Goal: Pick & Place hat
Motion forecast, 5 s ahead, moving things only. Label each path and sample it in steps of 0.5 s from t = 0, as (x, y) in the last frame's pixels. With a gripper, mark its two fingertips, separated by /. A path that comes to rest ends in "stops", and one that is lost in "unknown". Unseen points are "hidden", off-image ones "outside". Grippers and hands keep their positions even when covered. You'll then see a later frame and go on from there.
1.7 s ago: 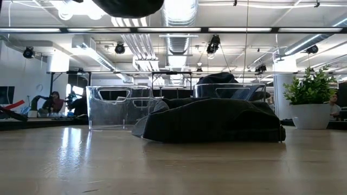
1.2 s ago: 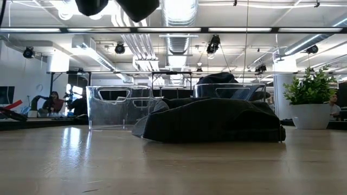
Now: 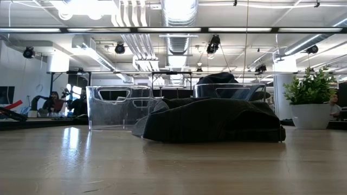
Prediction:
black baseball cap: hidden hidden hidden hidden (152, 42) (131, 80) (136, 97) (137, 102) (138, 101) (136, 105) (136, 105)
dark grey baseball cap: (210, 120) (210, 120) (210, 120) (210, 120) (210, 120) (210, 120) (210, 120) (210, 120) (210, 120) (218, 121) (218, 121)
robot's right gripper: outside outside outside outside (168, 16)/(169, 16) (144, 51)/(144, 51) (138, 72)/(138, 72) (133, 82)/(134, 82) (109, 85)/(118, 93) (122, 46)/(136, 55) (211, 45)/(215, 50)

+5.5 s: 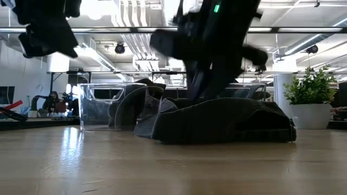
dark grey baseball cap: (218, 121) (214, 133) (233, 133) (233, 133) (239, 126) (245, 118) (239, 114) (203, 65) (159, 28) (163, 24) (175, 24)
robot's left gripper: (76, 51)/(78, 42) (65, 49)/(65, 37) (66, 96)/(72, 82) (79, 114)/(90, 96) (103, 127)/(114, 103) (136, 93)/(141, 62) (157, 65)/(160, 43) outside outside outside outside
robot's right gripper: (192, 99)/(205, 98) (239, 158)/(236, 153) (266, 124)/(259, 122) (257, 121)/(252, 120) (250, 118)/(246, 118) (232, 118)/(230, 117) (210, 92)/(210, 96) outside outside outside (170, 3)/(175, 13)

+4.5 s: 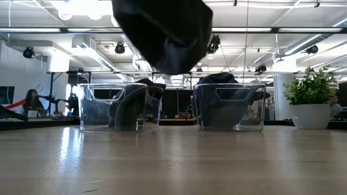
dark grey baseball cap: (163, 24) (175, 24) (187, 23) (191, 17) (195, 12) (204, 21) (191, 18) (170, 18) (156, 14) (144, 9) (135, 5)
robot's right gripper: outside (170, 3)/(175, 13) (156, 37)/(161, 43) (247, 9)/(251, 13) (218, 34)/(222, 40) outside outside outside outside outside outside

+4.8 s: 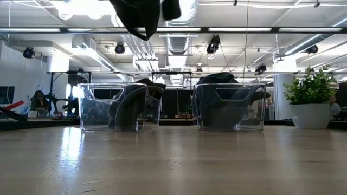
dark grey baseball cap: (137, 5) (133, 5) (129, 4) (126, 3) (125, 2) (132, 2) (129, 2) (125, 3) (127, 36) (129, 69) (124, 75)
robot's left gripper: outside outside outside outside outside outside outside outside (68, 15)/(74, 9) (68, 25)/(74, 19) (69, 25)/(76, 19)
robot's right gripper: outside outside outside outside outside outside outside outside (126, 19)/(126, 20) (127, 54)/(127, 54) (118, 82)/(118, 82)

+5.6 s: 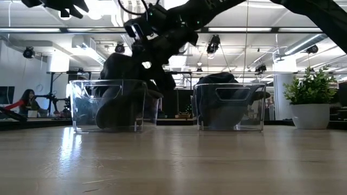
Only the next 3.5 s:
dark grey baseball cap: (117, 82) (119, 85) (122, 87) (123, 89) stops
robot's left gripper: (83, 16)/(89, 10) (89, 39)/(97, 38) (114, 43)/(121, 41) (132, 88)/(138, 87) (132, 34)/(137, 30) outside outside outside
robot's right gripper: (123, 75)/(128, 83) (135, 72)/(143, 80) (146, 39)/(153, 47) (158, 20)/(166, 30) (161, 4)/(168, 15) outside outside outside

